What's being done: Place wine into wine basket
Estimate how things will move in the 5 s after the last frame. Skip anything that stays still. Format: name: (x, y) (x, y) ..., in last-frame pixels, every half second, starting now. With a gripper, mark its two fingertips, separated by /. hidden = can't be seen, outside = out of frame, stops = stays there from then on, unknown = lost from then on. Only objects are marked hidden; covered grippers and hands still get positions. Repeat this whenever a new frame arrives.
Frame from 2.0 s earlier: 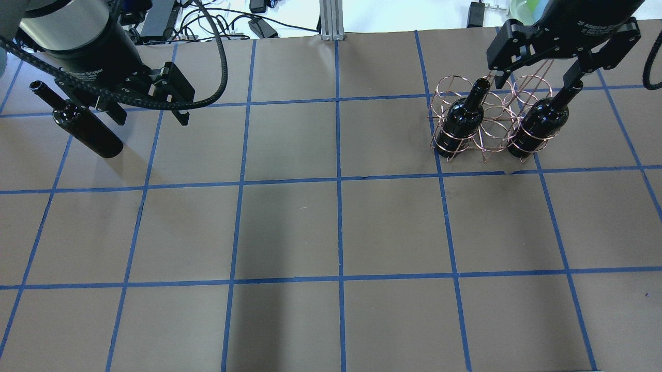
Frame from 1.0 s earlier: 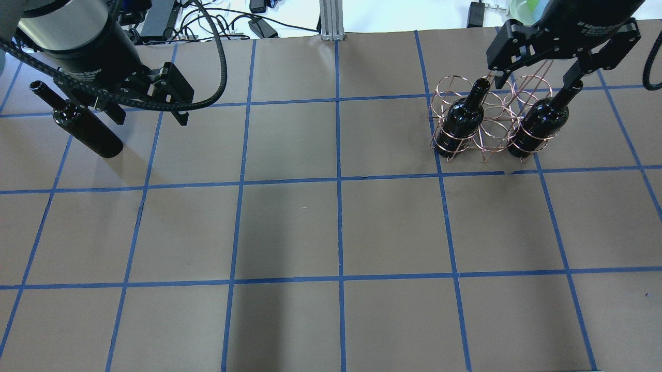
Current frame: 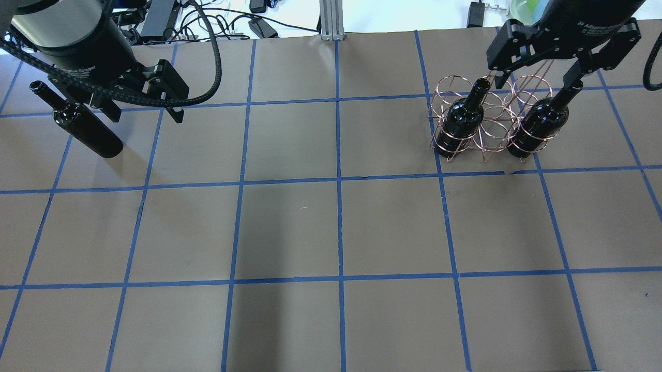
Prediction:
robot's left gripper: (121, 118)/(179, 118) (108, 113)/(167, 113) (65, 93)/(122, 94) (28, 78)/(82, 80) outside/(39, 73) outside/(18, 78) outside/(32, 80) (7, 89)/(47, 84) (25, 92)/(63, 85) (30, 95)/(68, 88) (41, 101)/(69, 96)

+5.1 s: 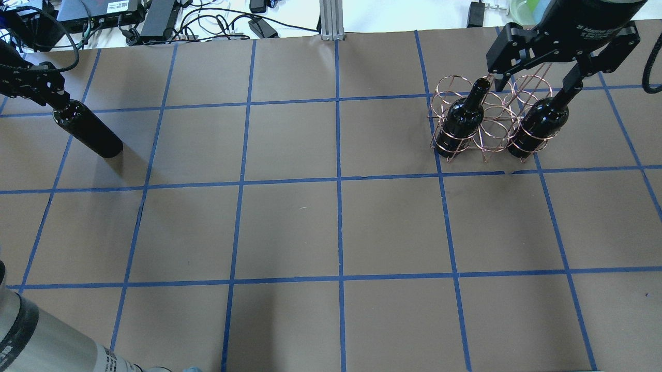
dark wine bottle: (83, 125) (83, 124) (86, 118) (133, 126) (179, 135) (226, 143) (246, 166) (264, 189) (271, 193) (276, 197) (278, 200)
robot's left gripper: (43, 102)/(68, 98) (48, 104)/(61, 103) (53, 95)/(66, 94) (88, 79)/(103, 79) (150, 89)/(165, 88) (201, 118)/(217, 117) (233, 146)/(249, 145) (243, 162)/(259, 161) (250, 167)/(265, 166) (257, 171)/(272, 171) (257, 174)/(272, 173)

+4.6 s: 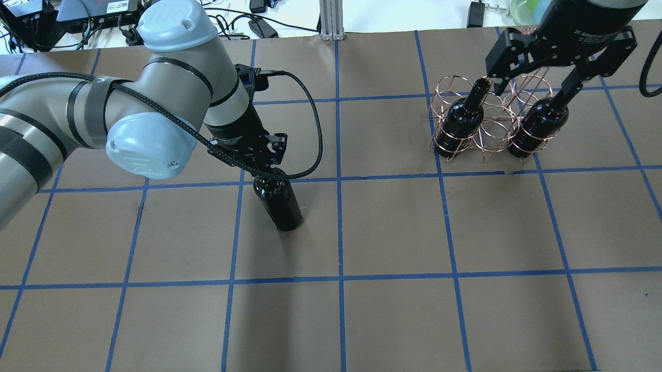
robot's left gripper: (257, 172)/(272, 171) (257, 174)/(273, 173) (236, 166)/(281, 164) (189, 113)/(241, 106) (103, 83)/(159, 76) (54, 88)/(109, 84) (40, 87)/(97, 86) (17, 88)/(73, 88) (14, 89)/(71, 90) (18, 92)/(74, 93) (20, 94)/(75, 95)
robot's right gripper: (499, 91)/(563, 91) (499, 91)/(563, 91) (505, 92)/(570, 90) (503, 93)/(568, 92) (443, 98)/(505, 99) (336, 114)/(393, 120) (245, 152)/(295, 162) (234, 182)/(282, 183) (242, 190)/(284, 189) (251, 185)/(287, 181) (258, 181)/(284, 178)

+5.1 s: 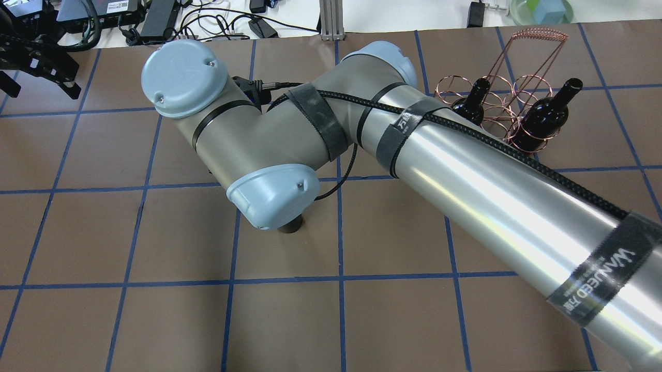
dark wine bottle: (280, 203) (290, 195) (302, 187) (387, 161) (477, 140) (525, 118) (526, 86) (518, 85) (515, 88) (513, 91) (512, 101)
robot's left gripper: (20, 94)/(76, 95) (20, 94)/(76, 95) (21, 94)/(77, 95) (33, 93)/(86, 94) (75, 91)/(130, 90) (95, 92)/(150, 91) (98, 97)/(153, 96) stops
robot's right gripper: (259, 180)/(283, 178) (263, 179)/(280, 178) (289, 159)/(306, 159) (377, 119)/(397, 118) (483, 98)/(503, 95) (549, 78)/(570, 75) (544, 38)/(564, 34) (534, 38)/(553, 35) (531, 43)/(549, 39) (528, 48)/(546, 44) (526, 59)/(543, 55)

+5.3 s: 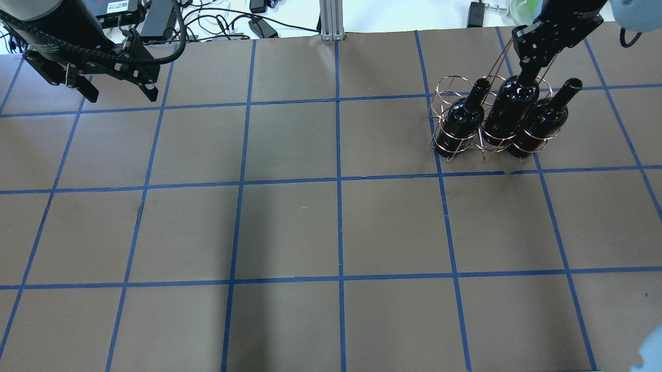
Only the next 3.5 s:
dark wine bottle: (511, 106) (508, 113) (504, 120) stops
robot's right gripper: (528, 66)/(545, 62) (524, 72)/(540, 68) (522, 77)/(538, 73) (512, 73)/(558, 60) (528, 55)/(582, 40) (511, 66)/(573, 56) (473, 96)/(534, 87) (473, 107)/(534, 99)

